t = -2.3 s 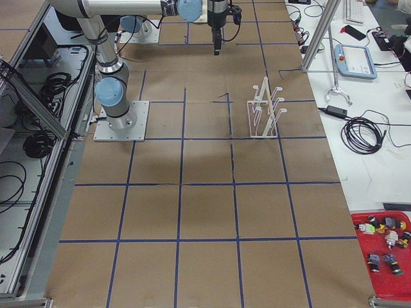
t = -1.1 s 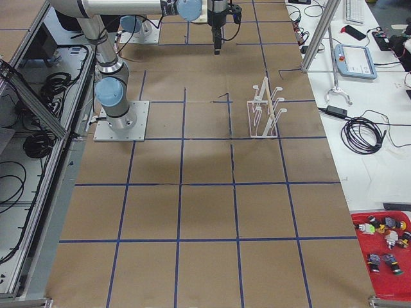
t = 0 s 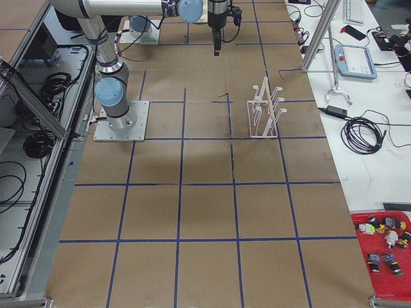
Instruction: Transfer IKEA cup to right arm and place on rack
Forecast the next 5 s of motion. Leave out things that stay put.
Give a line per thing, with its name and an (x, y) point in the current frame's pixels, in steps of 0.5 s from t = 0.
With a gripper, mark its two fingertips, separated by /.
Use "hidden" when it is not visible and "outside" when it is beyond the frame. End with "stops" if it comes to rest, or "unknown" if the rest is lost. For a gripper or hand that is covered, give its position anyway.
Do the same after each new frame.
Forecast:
robot's left gripper: outside outside outside/(219, 4) (219, 7)/(219, 14) (217, 9)/(217, 16) (216, 13)/(216, 16) (217, 11)/(217, 11) outside outside outside outside
robot's right gripper: (216, 43)/(217, 55) (223, 40)/(223, 53) (229, 31)/(228, 46) (243, 15)/(237, 32) (248, 14)/(239, 32) (242, 13)/(232, 30) (237, 9)/(228, 26) stops

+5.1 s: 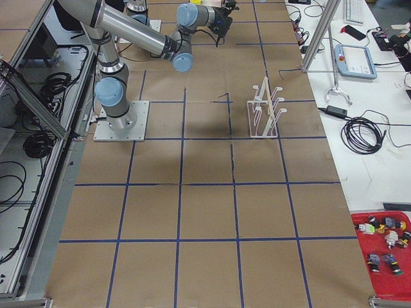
robot's left gripper: outside (252, 3)/(252, 3) (246, 13)/(246, 13) (242, 17)/(242, 17) stops
robot's right gripper: (238, 10)/(229, 27) (242, 12)/(233, 29) (243, 15)/(234, 32) (243, 16)/(234, 33) (244, 20)/(234, 36) (247, 15)/(237, 31) (251, 14)/(241, 29) (254, 14)/(244, 29) (255, 15)/(244, 29) stops

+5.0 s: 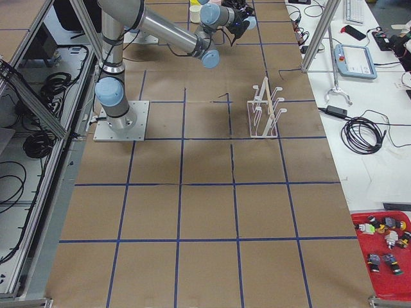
light blue cup: (249, 19) (253, 20) (256, 22) (269, 37) (282, 54) (293, 69) (291, 76) (288, 83) (283, 90) (279, 95) (279, 95)
robot's left gripper: (244, 16)/(242, 17) (248, 14)/(237, 16) (249, 6)/(236, 7) (255, 0)/(245, 2) (263, 1)/(261, 4) (249, 2)/(250, 8) outside outside outside outside outside
robot's right gripper: (254, 16)/(246, 27) (254, 16)/(246, 26) (259, 15)/(252, 27) (276, 30)/(272, 44) (287, 44)/(288, 57) (296, 62)/(299, 73) (297, 71)/(300, 82) (289, 77)/(291, 87) (284, 76)/(287, 89) (285, 72)/(288, 87) (286, 49)/(291, 63)

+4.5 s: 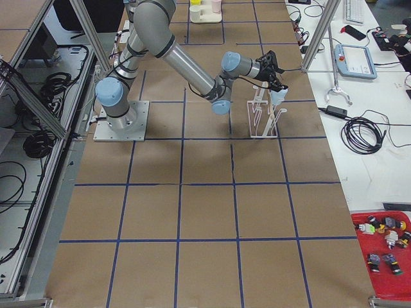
robot's left gripper: outside outside (195, 2)/(195, 9) (196, 7)/(195, 15) (196, 10)/(195, 17) (194, 12)/(194, 13) (200, 8)/(200, 8) outside outside outside outside
robot's right gripper: (285, 72)/(288, 87) (286, 48)/(291, 63) (283, 17)/(290, 32) outside/(277, 19) (269, 5)/(266, 26) (265, 12)/(258, 31) (265, 16)/(256, 35) stops

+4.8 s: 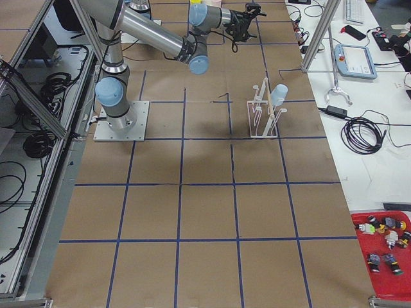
white cup: hidden hidden (262, 4) (259, 12) (256, 20) (255, 24) (256, 24) stops
robot's left gripper: outside outside (254, 10)/(253, 10) (250, 21)/(249, 21) (248, 23)/(248, 23) (248, 23)/(248, 23) (248, 23)/(248, 23) (248, 23)/(248, 23) (248, 22)/(248, 23) (251, 21)/(248, 22) (256, 16)/(241, 21)

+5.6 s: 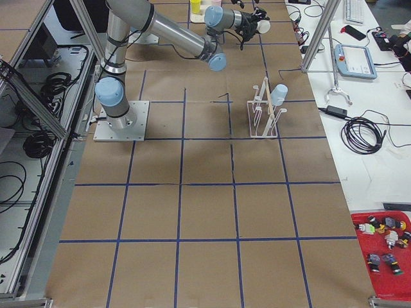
white cup: (262, 26) (273, 38) (283, 49) (292, 74) (292, 86) (293, 98) (291, 105) (286, 109) (281, 115) stops
robot's left gripper: (258, 4)/(245, 9) (266, 1)/(255, 5) outside/(264, 6) (243, 3)/(243, 11) outside/(229, 1) outside stops
robot's right gripper: (268, 20)/(261, 31) (279, 31)/(274, 45) (288, 46)/(288, 60) (294, 65)/(298, 77) (299, 82)/(306, 91) (299, 90)/(305, 100) (293, 97)/(299, 108) (291, 98)/(296, 109) (289, 93)/(297, 107) (285, 88)/(292, 103) (272, 73)/(278, 88)

